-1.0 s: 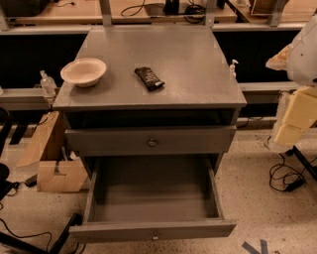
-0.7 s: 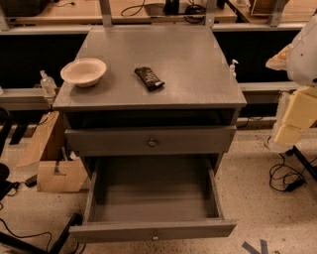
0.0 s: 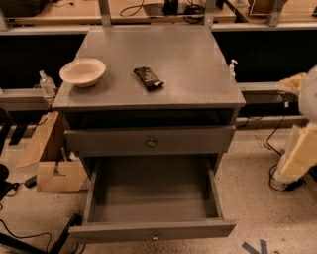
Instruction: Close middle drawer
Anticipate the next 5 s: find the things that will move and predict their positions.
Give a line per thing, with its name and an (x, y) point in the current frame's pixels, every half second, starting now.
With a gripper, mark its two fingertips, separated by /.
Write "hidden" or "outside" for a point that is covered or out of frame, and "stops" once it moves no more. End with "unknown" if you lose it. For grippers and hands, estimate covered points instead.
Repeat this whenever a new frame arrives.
gray wooden drawer: (154, 199) (154, 199) (154, 199) (154, 199) (154, 199) (154, 199) (154, 199) (154, 197) (154, 195) (153, 190) (153, 185)
robot gripper: (279, 85)/(278, 178) (279, 137)/(280, 222) (263, 185)/(263, 228) (253, 214)/(253, 222) (250, 219)/(250, 224) (242, 228)/(243, 232) (230, 239)/(230, 244) (218, 236)/(219, 240) (206, 232)/(207, 237) (202, 227)/(203, 232) (198, 221)/(198, 226)

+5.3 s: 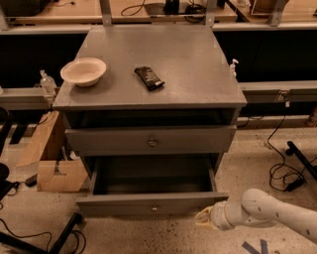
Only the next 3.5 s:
gray wooden drawer: (153, 182) (153, 177) (153, 173) (152, 172) (152, 169) (152, 166) (152, 165) (152, 164)
robot gripper: (195, 217)/(196, 222) (189, 210)/(190, 214) (182, 200)/(182, 205) (182, 200)/(182, 204) (179, 195)/(180, 199) (177, 190)/(178, 194) (176, 186)/(177, 190) (175, 184)/(176, 188)

